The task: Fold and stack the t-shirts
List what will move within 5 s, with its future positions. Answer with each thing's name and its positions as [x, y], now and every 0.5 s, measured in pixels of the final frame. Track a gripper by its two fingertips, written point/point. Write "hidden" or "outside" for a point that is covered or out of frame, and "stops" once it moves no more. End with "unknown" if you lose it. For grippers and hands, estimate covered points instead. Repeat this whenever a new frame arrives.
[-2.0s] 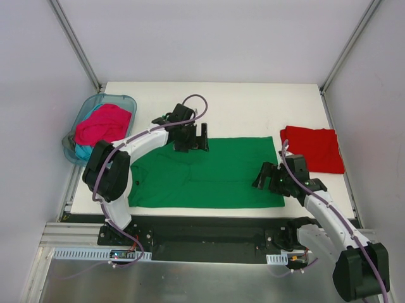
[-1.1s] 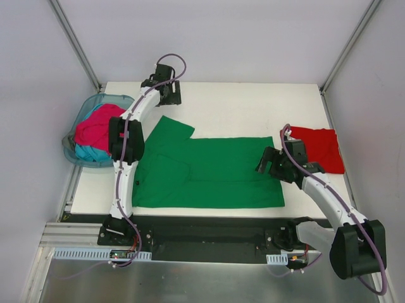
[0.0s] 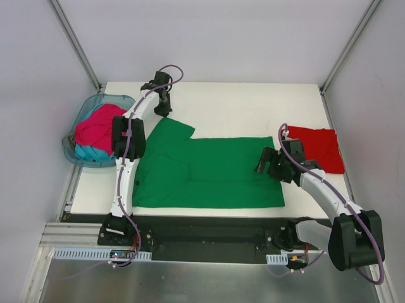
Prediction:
green t-shirt: [202, 170] [202, 170] [202, 171] [202, 171] [202, 171] [202, 171] [204, 172] [205, 175] [206, 178] [206, 181] [206, 182]
robot's left gripper: [166, 116]/[166, 116] [165, 117]/[165, 117] [167, 123]/[167, 123] [167, 125]/[167, 125] [167, 124]/[167, 124] [167, 125]/[168, 125] [166, 138]/[166, 138] [161, 152]/[161, 152] [155, 156]/[155, 156] [149, 161]/[149, 161] [148, 169]/[148, 169]
robot's right gripper: [256, 170]/[274, 176] [256, 143]/[275, 149] [263, 134]/[278, 138] [269, 137]/[274, 139] [269, 136]/[273, 138] [270, 136]/[270, 136] [269, 146]/[269, 146] [272, 151]/[272, 151] [277, 152]/[277, 152] [278, 157]/[278, 157] [278, 162]/[278, 162]

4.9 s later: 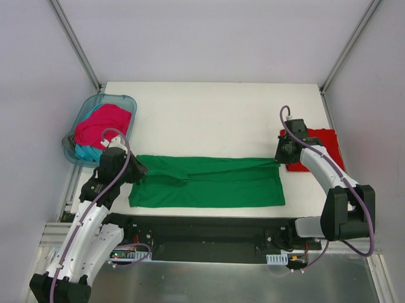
green t-shirt: [206, 182] [206, 182] [206, 182] [206, 182] [209, 179] [212, 173] [216, 161] [226, 157] [223, 151] [221, 148] [221, 148]
robot's left gripper: [147, 168]/[147, 168] [147, 174]/[147, 174] [137, 187]/[153, 176] [146, 179]/[162, 167] [155, 184]/[171, 173] [156, 179]/[172, 168] [181, 130]/[194, 118] [223, 106]/[231, 93] [219, 95]/[225, 82] [217, 92]/[227, 82] [207, 107]/[221, 101]
robot's right gripper: [278, 161]/[278, 161] [278, 168]/[278, 168] [275, 169]/[288, 173] [263, 161]/[282, 167] [251, 168]/[268, 174] [257, 158]/[274, 166] [241, 180]/[257, 185] [212, 210]/[229, 209] [218, 197]/[236, 194] [230, 190]/[247, 188] [236, 196]/[256, 196]

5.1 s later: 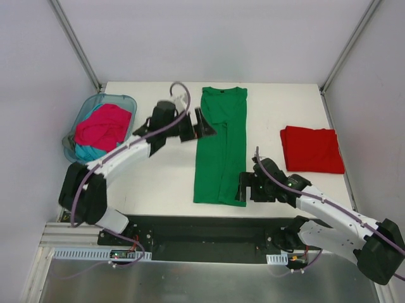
green t-shirt: [221, 148] [221, 148] [221, 148] [221, 148] [221, 148] [221, 148] [221, 148] [222, 148] [222, 152] [218, 160] [219, 154]
robot's left gripper: [202, 136]/[216, 132] [188, 194]/[204, 192] [195, 196]/[204, 195] [198, 201]/[199, 201] [198, 201]/[198, 201] [198, 202]/[198, 202] [198, 202]/[198, 202] [198, 202]/[198, 202] [195, 204]/[195, 204] [191, 215]/[191, 215] [196, 190]/[196, 190]
robot's right gripper: [236, 199]/[256, 199] [231, 202]/[251, 202] [235, 202]/[250, 202] [239, 202]/[246, 201] [249, 206]/[250, 206] [245, 207]/[246, 207] [239, 207]/[246, 207] [245, 204]/[246, 204] [246, 208]/[246, 208] [240, 219]/[240, 219] [239, 196]/[239, 196]

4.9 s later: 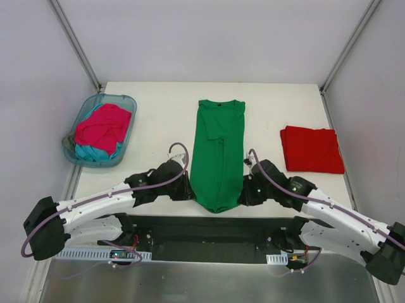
green t-shirt: [219, 155] [219, 143] stops
robot's left gripper: [196, 196]/[196, 196] [200, 158]/[200, 158] [202, 140]/[202, 140] [202, 143]/[202, 143] [190, 142]/[208, 137] [180, 171]/[198, 166] [192, 177]/[199, 175] [194, 176]/[198, 174] stops
robot's right gripper: [239, 201]/[239, 201] [240, 163]/[240, 163] [243, 146]/[243, 146] [242, 145]/[242, 145] [235, 141]/[253, 144] [238, 175]/[255, 178] [236, 175]/[252, 181] [234, 172]/[250, 178] [234, 171]/[249, 177] [233, 173]/[246, 177] [239, 178]/[239, 178]

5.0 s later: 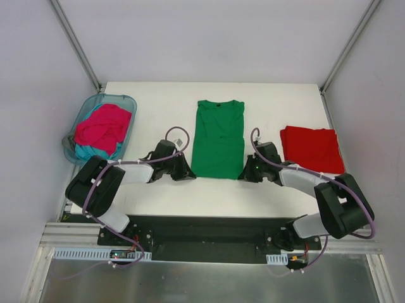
green t-shirt: [219, 140] [216, 164] [215, 165] [213, 166] [212, 166] [213, 163] [214, 160] stops
robot's left gripper: [196, 176]/[196, 176] [191, 192]/[191, 192] [184, 189]/[184, 189] [184, 165]/[184, 165] [186, 146]/[186, 146] [194, 135]/[194, 135] [196, 135]/[196, 135] [186, 137]/[204, 132] [194, 153]/[210, 148] [195, 159]/[211, 154] [195, 166]/[211, 162]
robot's right gripper: [239, 178]/[239, 178] [237, 203]/[237, 203] [236, 209]/[236, 209] [241, 182]/[241, 182] [245, 165]/[245, 165] [246, 155]/[246, 155] [245, 149]/[245, 149] [238, 142]/[254, 148] [223, 147]/[237, 151] [222, 141]/[237, 145] [233, 137]/[251, 138]

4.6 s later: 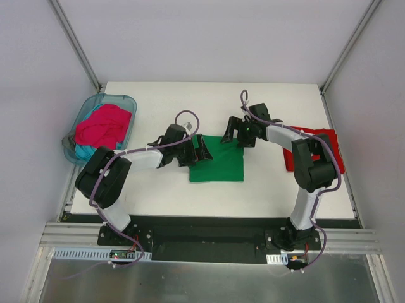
green t-shirt: [216, 158] [216, 161] [216, 162] [216, 162] [232, 157] [266, 147] [286, 141] [296, 138] [301, 140] [306, 145] [310, 146]
robot's left gripper: [196, 163]/[212, 158] [192, 164]/[209, 160] [167, 173]/[186, 168] [162, 177]/[182, 173] [158, 177]/[178, 172] [154, 178]/[175, 173] stops
robot's right gripper: [223, 142]/[238, 145] [237, 139]/[255, 141] [232, 162]/[249, 164] [232, 163]/[233, 163] [250, 157]/[250, 157] [285, 141]/[285, 141] [301, 130]/[301, 130] [308, 126]/[308, 126] [321, 131]/[321, 131] [327, 136]/[327, 136] [328, 141]/[329, 141]

